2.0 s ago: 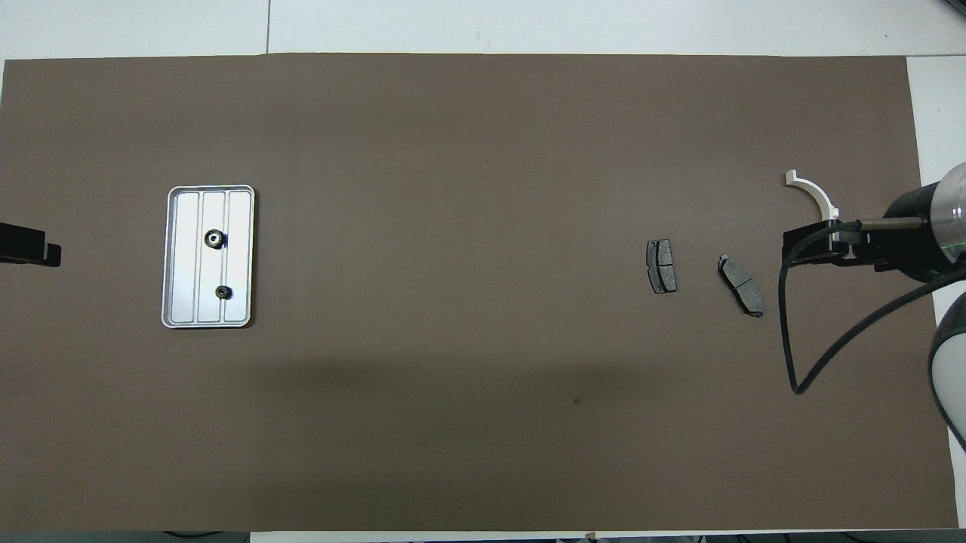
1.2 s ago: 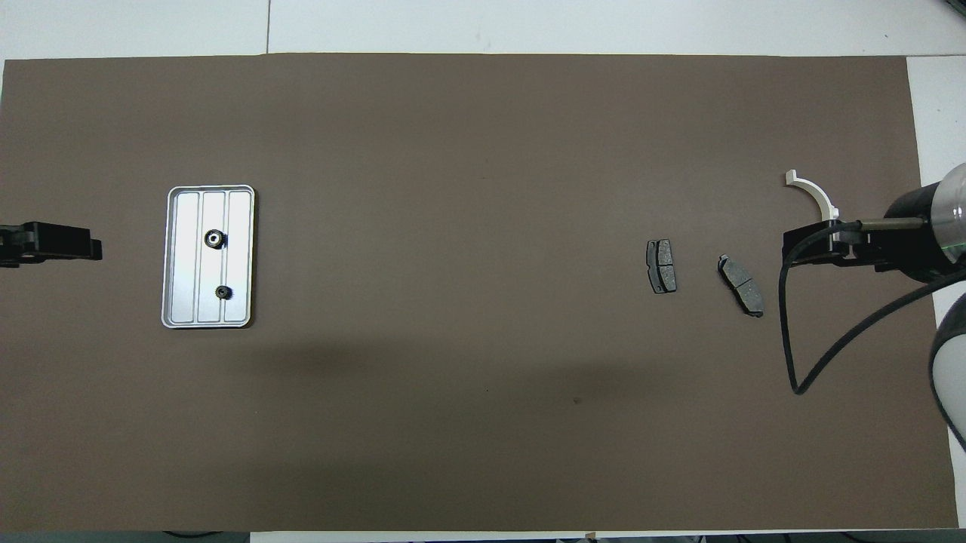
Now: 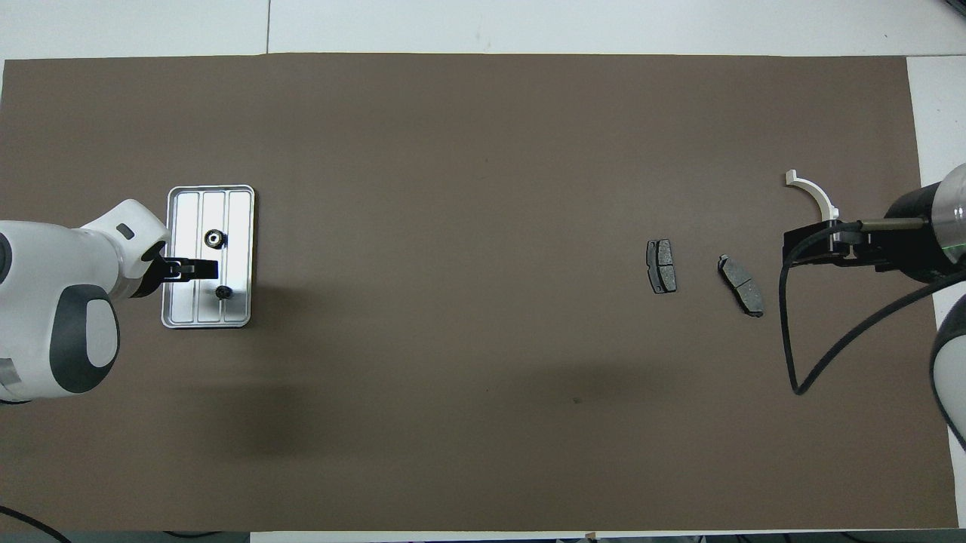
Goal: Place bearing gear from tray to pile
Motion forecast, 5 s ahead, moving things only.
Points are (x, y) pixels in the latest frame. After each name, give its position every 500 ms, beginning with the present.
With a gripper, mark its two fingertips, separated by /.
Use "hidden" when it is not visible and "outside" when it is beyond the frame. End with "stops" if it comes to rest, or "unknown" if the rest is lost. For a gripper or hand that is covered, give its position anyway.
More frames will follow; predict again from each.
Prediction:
small black bearing gear: (223, 291) (223, 291) hidden (223, 291) (222, 290) (238, 229) (364, 241) hidden hidden hidden (444, 265)
robot's left gripper: (207, 269)/(156, 270) (224, 282)/(175, 283) (236, 288)/(190, 289) (229, 290)/(200, 290) (218, 287)/(205, 287) (241, 239)/(225, 242) (419, 269)/(405, 273) (444, 266)/(432, 270) (452, 257)/(424, 268) (385, 219)/(334, 234) (214, 210)/(157, 214)
robot's right gripper: (876, 261)/(790, 256) (876, 261)/(790, 256) (876, 261)/(790, 256) (878, 261)/(792, 256) (883, 261)/(796, 255) (843, 249)/(766, 244) (808, 238)/(740, 232) (809, 238)/(740, 232) (806, 238)/(737, 233) (779, 244)/(711, 239) (656, 259)/(594, 246)

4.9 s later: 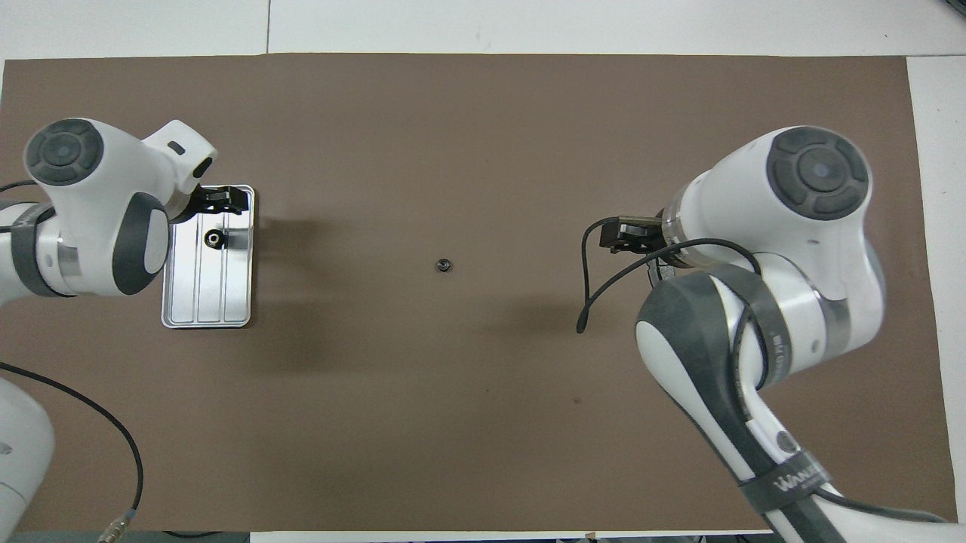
larger black bearing gear with silver centre: (214, 238) (214, 238) (214, 238) (214, 238) (214, 238) (212, 234) (201, 219) (181, 195) (317, 202) hidden hidden
robot's left gripper: (231, 207)/(174, 212) (218, 230)/(168, 234) (229, 241)/(180, 243) (231, 238)/(183, 239) (231, 236)/(184, 237) (225, 239)/(197, 239) (207, 223)/(187, 223) (180, 199)/(158, 200) (319, 210)/(297, 215) (464, 268)/(445, 274) (471, 263)/(453, 269)
robot's right gripper: (678, 256)/(615, 246) (564, 272)/(508, 253) (497, 276)/(450, 254) (480, 272)/(434, 250) (469, 276)/(427, 256) (464, 272)/(427, 254) (452, 265)/(439, 259) (489, 248)/(477, 243) (673, 165)/(657, 166) (731, 165)/(717, 168) (714, 175)/(701, 177)

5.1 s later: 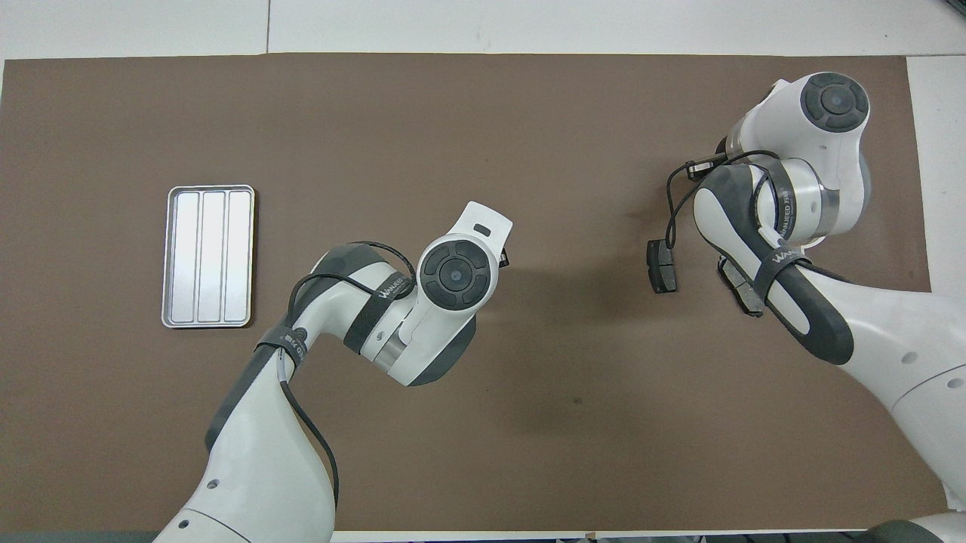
robot's left gripper: (471, 265)/(453, 271) (474, 264)/(445, 273) (417, 202)/(361, 222) (86, 136)/(5, 157) (38, 200)/outside (42, 193)/outside (56, 219)/outside (40, 236)/outside (47, 237)/outside (58, 236)/outside (58, 237)/outside
robot's right gripper: (714, 174)/(701, 177) (727, 172)/(687, 180) (725, 173)/(669, 183) (611, 216)/(551, 207) (510, 264)/(455, 242) (486, 279)/(439, 256) (491, 276)/(447, 250) (487, 282)/(450, 261) (475, 274)/(459, 265) (544, 230)/(525, 224) (667, 179)/(646, 180)

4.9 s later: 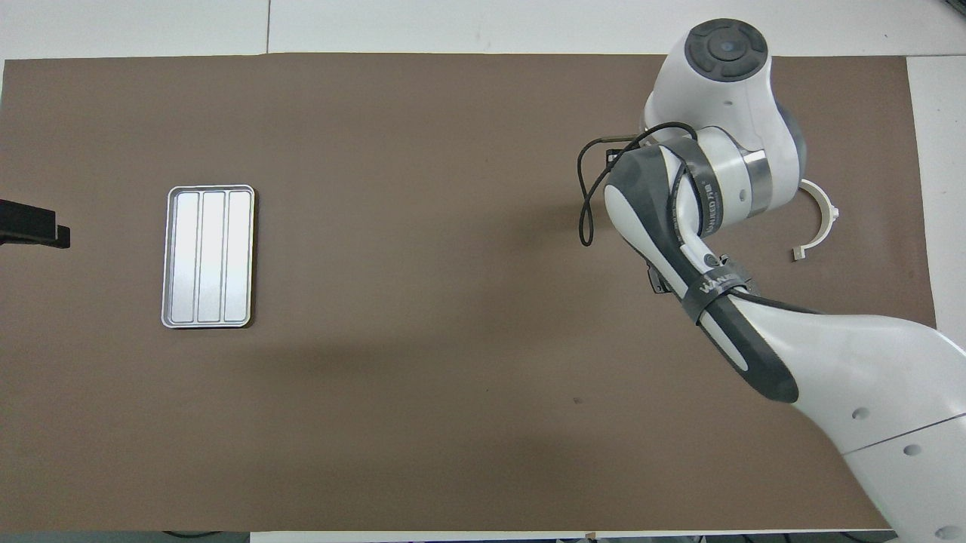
robot's right gripper: (652, 183)/(630, 182) (687, 189)/(667, 190) (675, 194)/(656, 195) (692, 192)/(644, 196) (701, 184)/(649, 188) (730, 182)/(672, 186) (805, 218)/(730, 218) (864, 276)/(777, 279) (884, 288)/(793, 291) (889, 289)/(800, 290) (888, 264)/(798, 265)

